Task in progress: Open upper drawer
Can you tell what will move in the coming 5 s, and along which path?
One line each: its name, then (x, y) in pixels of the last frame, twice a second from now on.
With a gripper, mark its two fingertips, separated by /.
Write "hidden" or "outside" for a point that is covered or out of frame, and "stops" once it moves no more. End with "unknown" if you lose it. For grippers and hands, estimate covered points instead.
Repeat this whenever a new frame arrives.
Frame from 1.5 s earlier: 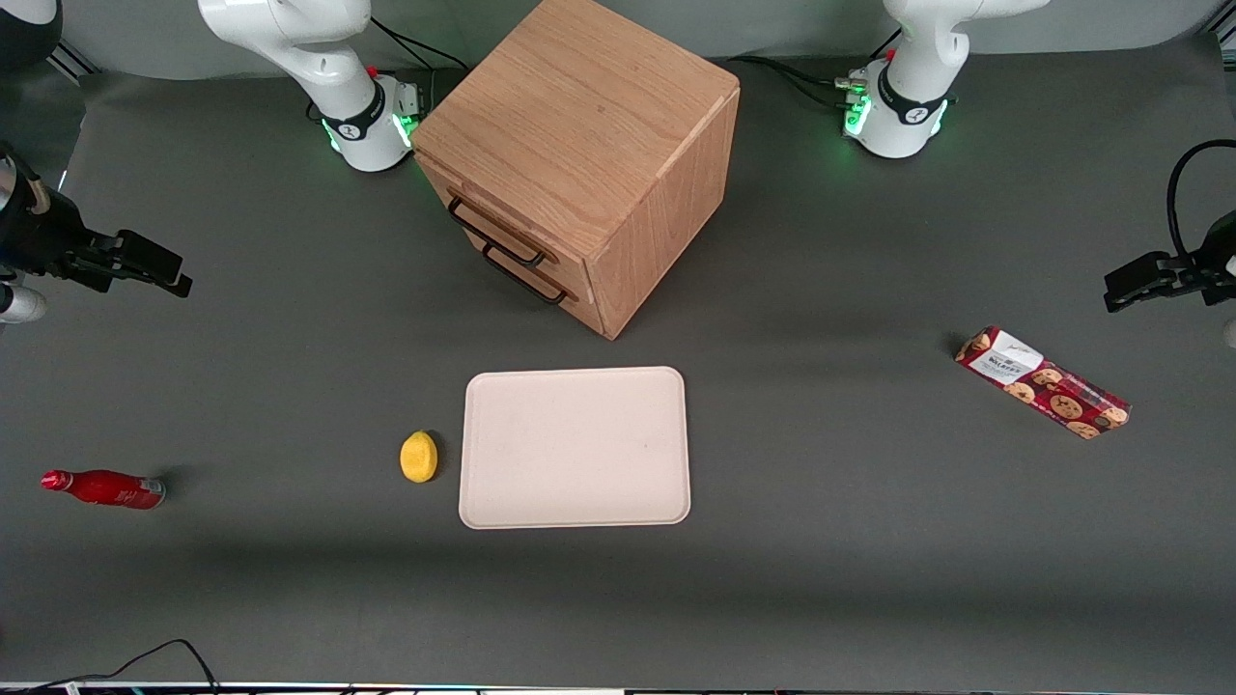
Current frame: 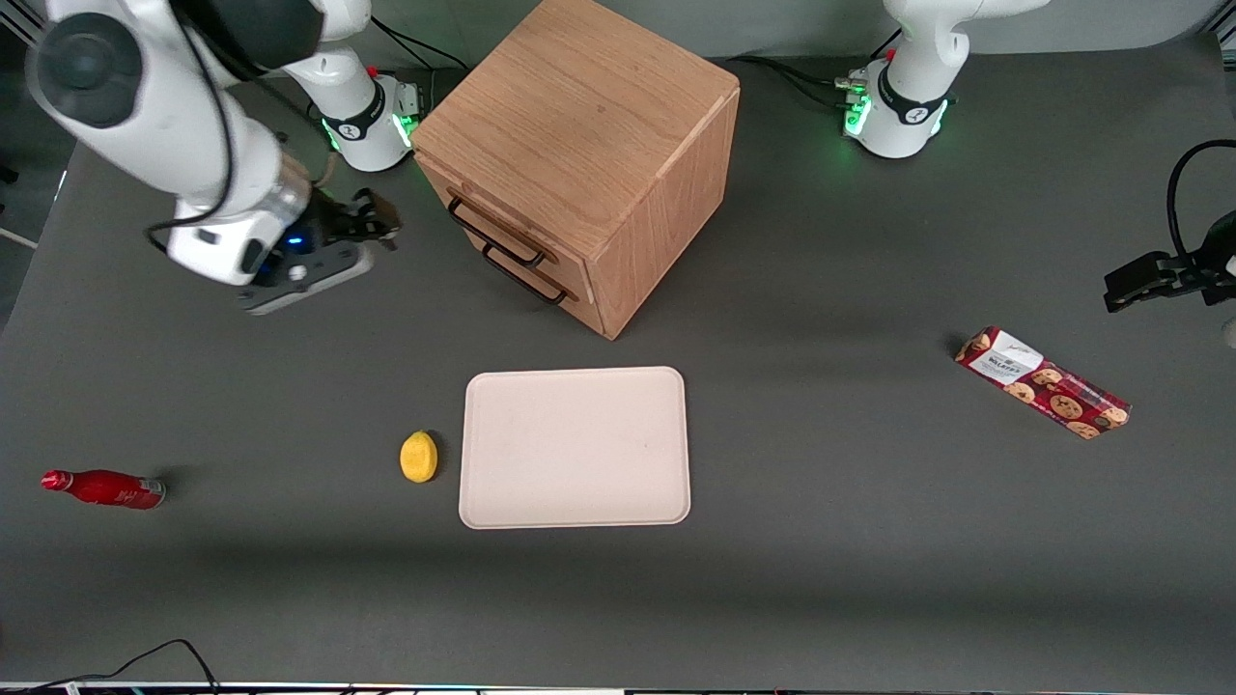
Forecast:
wooden upper drawer with black handle: (560, 164) (560, 164) (560, 164) (560, 164) (560, 164) (560, 164) (560, 164) (557, 167) (546, 180) (528, 202) (510, 224)
gripper: (322, 274)/(389, 246) (404, 273)/(450, 224) (447, 274)/(485, 225) (455, 278)/(491, 230) (464, 280)/(498, 233) (470, 289)/(503, 243) (472, 293)/(505, 248) (471, 296)/(505, 250) (458, 307)/(493, 262) (430, 334)/(467, 289) (405, 352)/(444, 309)

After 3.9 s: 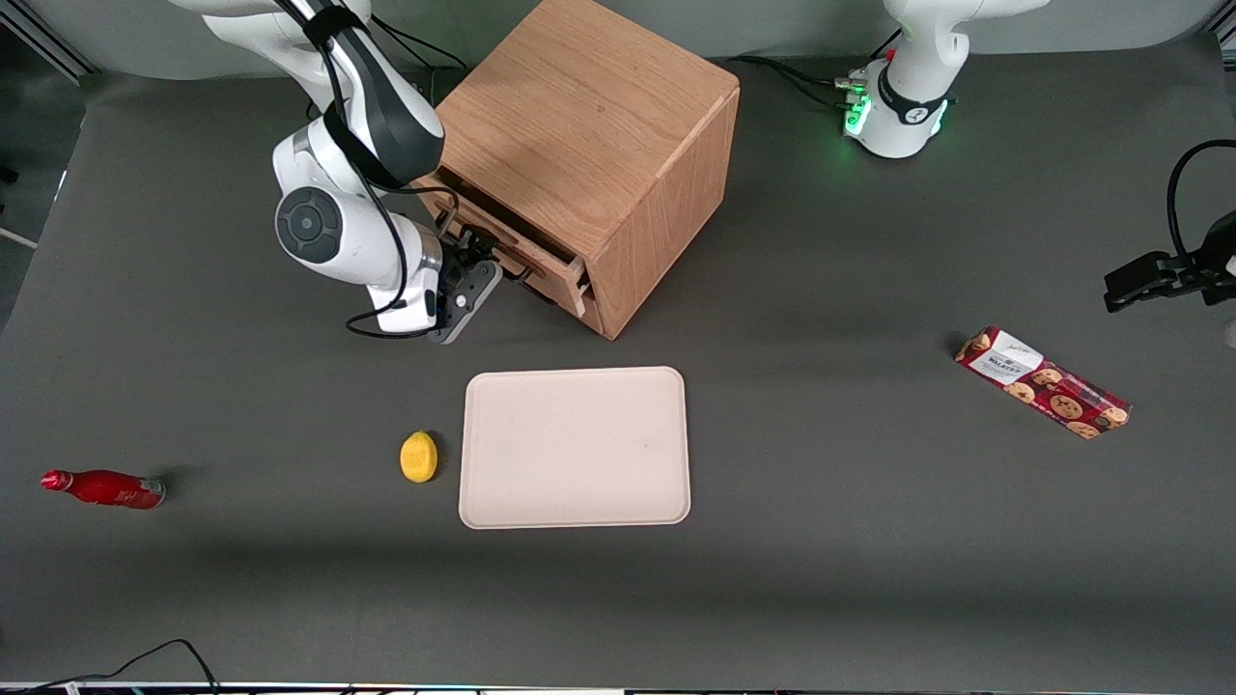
wooden upper drawer with black handle: (548, 178) (530, 200) (512, 222) (497, 239) (487, 252) (476, 264) (467, 276) (460, 286) stops
gripper: (460, 306)/(495, 261) (432, 331)/(470, 287) (408, 350)/(447, 306) (381, 368)/(422, 325) (358, 380)/(400, 337) (349, 389)/(391, 347) (332, 400)/(377, 358) (321, 405)/(367, 364) (313, 407)/(360, 364) (240, 396)/(296, 354) (122, 357)/(199, 337)

